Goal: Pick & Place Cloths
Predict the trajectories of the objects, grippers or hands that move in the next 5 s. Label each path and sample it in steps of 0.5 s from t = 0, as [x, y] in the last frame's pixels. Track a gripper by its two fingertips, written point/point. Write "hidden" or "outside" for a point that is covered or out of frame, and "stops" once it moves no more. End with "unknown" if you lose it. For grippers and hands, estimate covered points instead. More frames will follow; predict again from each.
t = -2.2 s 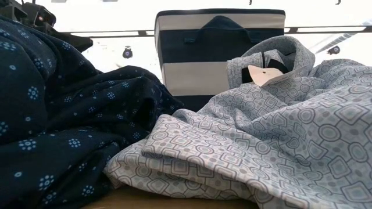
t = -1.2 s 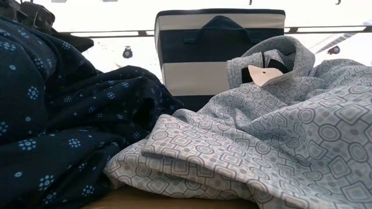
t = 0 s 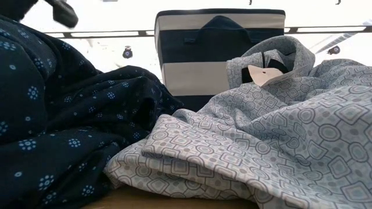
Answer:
gray sock: hidden hidden hidden hidden [262, 3] [217, 4] [183, 4] [157, 4] [125, 15] [102, 44] [102, 66]
left gripper: outside outside outside outside outside [163, 23]/[169, 22] outside outside outside [92, 36]/[99, 34] [108, 71]/[112, 69]

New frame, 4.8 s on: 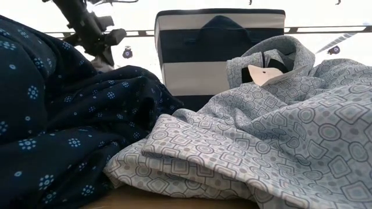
white sock: hidden hidden hidden hidden hidden hidden [358, 32] [290, 19] [254, 16] [229, 13] [209, 11]
left gripper: [109, 66]/[113, 64] [106, 78]/[111, 77] [112, 70]/[121, 69] outside outside outside outside outside outside outside outside

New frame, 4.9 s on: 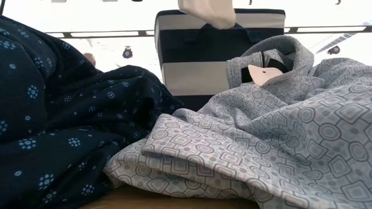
white sock: [209, 10] [206, 13] [170, 6] [116, 20] [119, 43] [123, 66] hidden hidden hidden hidden hidden
left gripper: outside outside outside outside outside [126, 67]/[131, 63] [120, 74]/[126, 70] [114, 80]/[121, 77] [103, 85]/[117, 82] [122, 70]/[132, 61] outside
right gripper: outside outside outside outside outside [315, 8]/[331, 0] [319, 9]/[337, 0] [322, 10]/[342, 0] [324, 24]/[364, 2] [334, 54]/[370, 46] [329, 98]/[363, 100]

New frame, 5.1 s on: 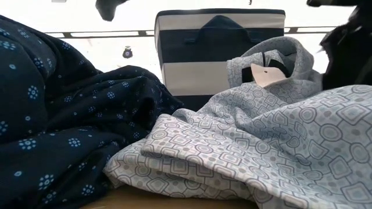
light geometric-patterned shirt: [271, 136] [268, 130] [265, 124] [261, 115] [253, 90] [244, 65] [253, 42] [261, 19] [253, 6] [218, 7] [219, 8]
right gripper: [327, 107]/[362, 110] [311, 83]/[340, 85] [296, 58]/[319, 61] [284, 38]/[302, 41] outside outside outside outside outside outside outside

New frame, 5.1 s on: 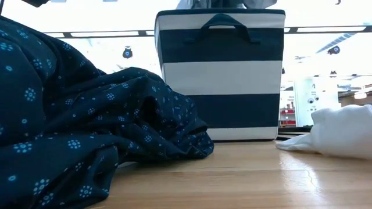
navy floral shirt: [72, 120] [72, 120] [72, 120] [72, 120] [72, 120] [75, 125] [80, 134] [91, 132] [132, 101] [172, 63] [206, 27]
left gripper: outside outside outside outside [51, 51]/[105, 65] [60, 89]/[104, 92] [76, 151]/[102, 136] [112, 149]/[131, 139] outside outside outside

